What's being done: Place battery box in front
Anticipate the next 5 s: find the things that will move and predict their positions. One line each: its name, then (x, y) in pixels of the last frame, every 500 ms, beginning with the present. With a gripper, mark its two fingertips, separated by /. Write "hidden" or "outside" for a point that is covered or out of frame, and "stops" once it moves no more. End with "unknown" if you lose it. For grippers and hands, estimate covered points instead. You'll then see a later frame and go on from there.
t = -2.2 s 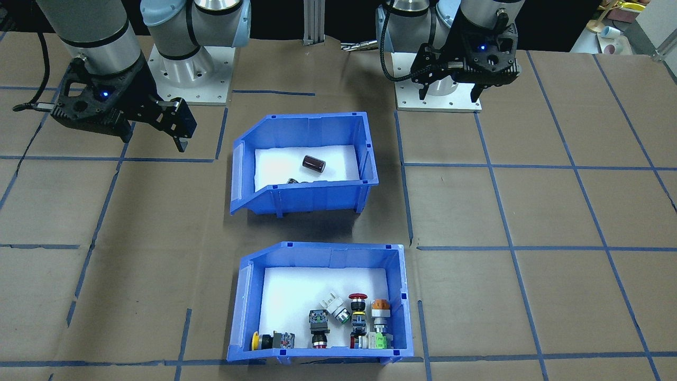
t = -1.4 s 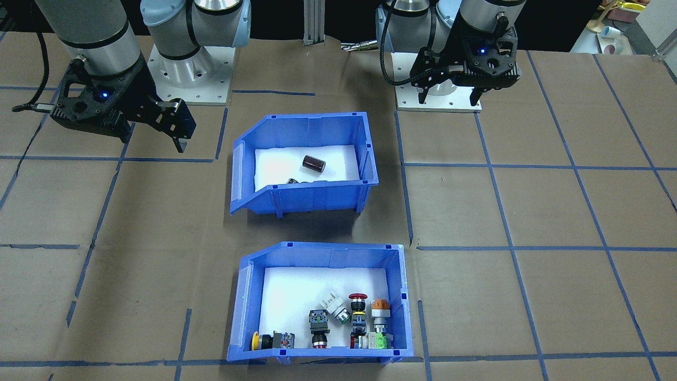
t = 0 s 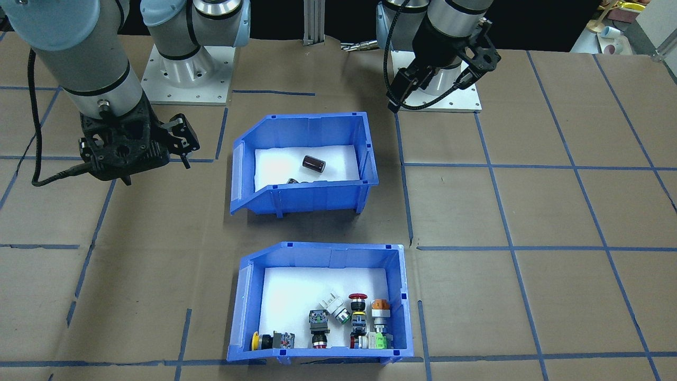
blue bin with batteries: (305, 164) (305, 164) (305, 164) (305, 164) (305, 164) (305, 164) (308, 162) (316, 158) (324, 154) (343, 162) (380, 191)
blue bin with push buttons: (320, 303) (320, 303) (320, 303) (320, 303) (320, 303) (320, 303) (308, 307) (279, 316) (250, 325) (199, 328) (112, 322)
robot's left gripper: (418, 88)/(392, 109) (358, 88)/(353, 117) (332, 95)/(339, 123) (323, 107)/(328, 135) (322, 127)/(323, 137) (319, 137)/(319, 137) (318, 134)/(318, 134) (321, 128)/(321, 128) (328, 122)/(328, 122) (356, 124)/(356, 124) (400, 149)/(400, 149)
robot's right gripper: (185, 165)/(131, 180) (186, 188)/(136, 216) (227, 222)/(192, 265) (277, 220)/(263, 267) (321, 224)/(320, 270) (339, 235)/(341, 278) (338, 251)/(339, 267) (338, 258)/(338, 260) (316, 264)/(316, 265) (226, 280)/(226, 281) (130, 274)/(129, 275)

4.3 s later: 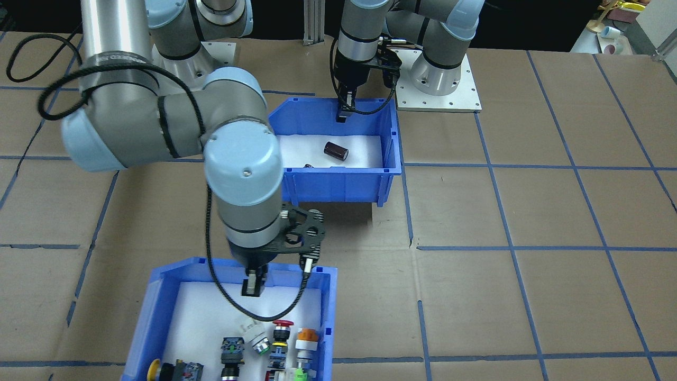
blue bin with batteries: (329, 151) (366, 180) (399, 210) (367, 257) (339, 292) (317, 307) (311, 311) stops
blue bin with push buttons: (232, 330) (144, 324) (60, 316) (43, 276) (32, 248) (34, 240) (57, 222) (88, 200) (136, 182) (188, 166) (235, 154)
robot's left gripper: (341, 120)/(341, 120) (387, 138)/(387, 138) (408, 174)/(408, 174) (386, 218)/(386, 218) (354, 255)/(354, 258) (332, 246)/(333, 281) (331, 241)/(331, 280) (362, 205)/(349, 243) (430, 182)/(392, 199) (469, 166)/(419, 158) (493, 153)/(440, 147)
robot's right gripper: (264, 276)/(264, 277) (161, 279)/(161, 280) (82, 258)/(81, 259) (48, 221)/(47, 222) (50, 195)/(49, 196) (51, 191)/(50, 192) (62, 181)/(62, 182) (97, 157)/(97, 158) (156, 134)/(155, 135) (212, 124)/(212, 125) (257, 116)/(257, 116)

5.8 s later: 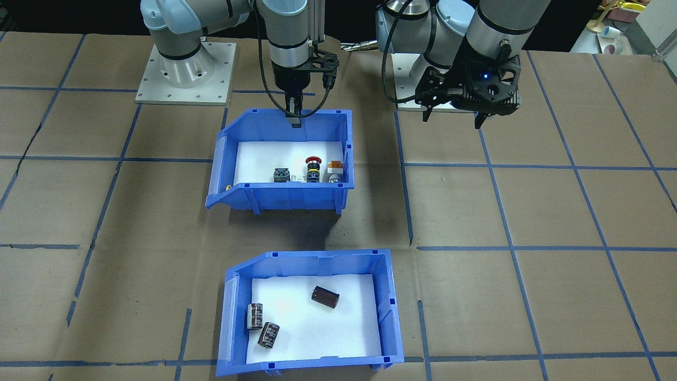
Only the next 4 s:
robot's right gripper: (299, 112)/(296, 134) (298, 108)/(294, 134) (289, 93)/(282, 119) (251, 86)/(224, 115) (210, 108)/(161, 117) (191, 134)/(140, 131) (186, 150)/(134, 146) (182, 152)/(129, 145) (180, 152)/(127, 145)

